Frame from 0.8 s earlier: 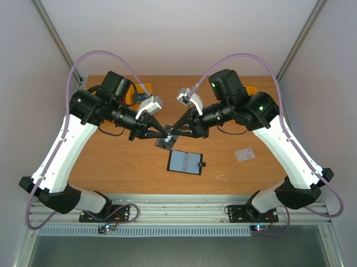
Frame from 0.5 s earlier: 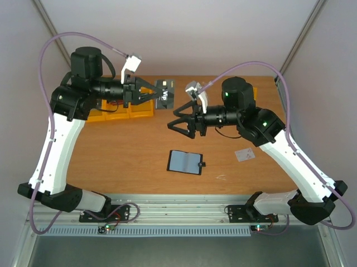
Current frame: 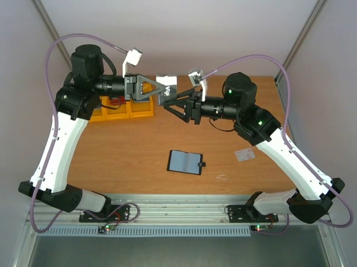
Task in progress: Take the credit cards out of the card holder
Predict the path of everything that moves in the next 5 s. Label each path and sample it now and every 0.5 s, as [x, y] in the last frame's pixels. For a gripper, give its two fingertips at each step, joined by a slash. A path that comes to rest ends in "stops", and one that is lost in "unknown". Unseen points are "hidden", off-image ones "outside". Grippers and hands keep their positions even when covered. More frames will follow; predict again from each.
black VIP card: [167, 90] [189, 76] [185, 79] [185, 79] [180, 71] [182, 75] [160, 67] hidden hidden hidden hidden
robot's left gripper: [164, 88]/[164, 88] [152, 78]/[160, 100] [168, 66]/[163, 89] [183, 67]/[181, 70] [181, 71]/[181, 72] [181, 72]/[181, 72] [150, 68]/[150, 68] [105, 91]/[105, 91] [92, 95]/[92, 95] [91, 94]/[91, 94] [94, 98]/[94, 98]
robot's right gripper: [164, 109]/[167, 99] [187, 89]/[187, 89] [186, 90]/[186, 90] [185, 92]/[185, 92] [181, 81]/[181, 81] [184, 87]/[184, 87] [205, 90]/[222, 84] [210, 100]/[229, 90] [209, 99]/[227, 88] [207, 95]/[224, 85] [206, 94]/[223, 84]

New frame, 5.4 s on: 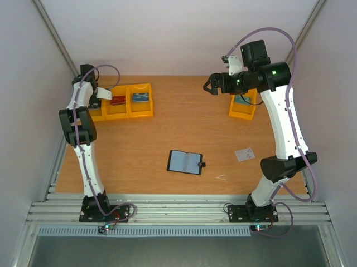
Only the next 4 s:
robot's left gripper: [93, 97]/[93, 97] [91, 100]/[91, 100] [92, 100]/[92, 104] [93, 101]/[93, 110] [83, 74]/[93, 92] [82, 92]/[105, 93] [98, 128]/[118, 127] [101, 127]/[120, 125] [102, 121]/[122, 119]
robot's right gripper: [205, 93]/[222, 84] [205, 94]/[222, 84] [205, 94]/[222, 84] [205, 94]/[222, 84] [226, 95]/[245, 89] [235, 111]/[256, 107] [232, 130]/[252, 126] [232, 130]/[250, 125] [231, 126]/[250, 120]

